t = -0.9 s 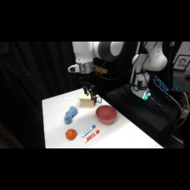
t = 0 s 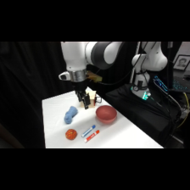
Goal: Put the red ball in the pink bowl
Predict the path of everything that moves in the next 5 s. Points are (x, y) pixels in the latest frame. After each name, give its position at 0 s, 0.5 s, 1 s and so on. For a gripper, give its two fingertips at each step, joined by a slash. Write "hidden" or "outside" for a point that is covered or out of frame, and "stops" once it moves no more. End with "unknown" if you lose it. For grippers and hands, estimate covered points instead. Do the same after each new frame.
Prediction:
red patterned ball: (71, 134) (71, 134) (71, 134) (71, 134) (71, 134) (71, 134) (69, 131) (69, 128) (73, 118) (83, 109) (93, 104)
gripper: (81, 101)/(87, 108) (71, 108)/(76, 117) (68, 116)/(71, 126) (68, 123)/(70, 134) (69, 128)/(71, 139) (70, 132)/(71, 137) (71, 133)/(71, 134) (68, 128)/(68, 129) (71, 118)/(71, 119) (83, 109)/(83, 110) (92, 104)/(93, 105)

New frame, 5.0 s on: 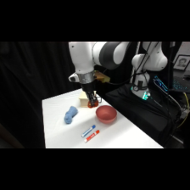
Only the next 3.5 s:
red patterned ball: (93, 104) (100, 103) (103, 105) (105, 108) (106, 112) stops
gripper: (92, 104)/(93, 105) (99, 103)/(100, 104) (102, 105)/(103, 106) (103, 108)/(104, 109) (104, 111)/(105, 112) (102, 108)/(108, 113) (102, 101)/(109, 107) (98, 95)/(106, 100)

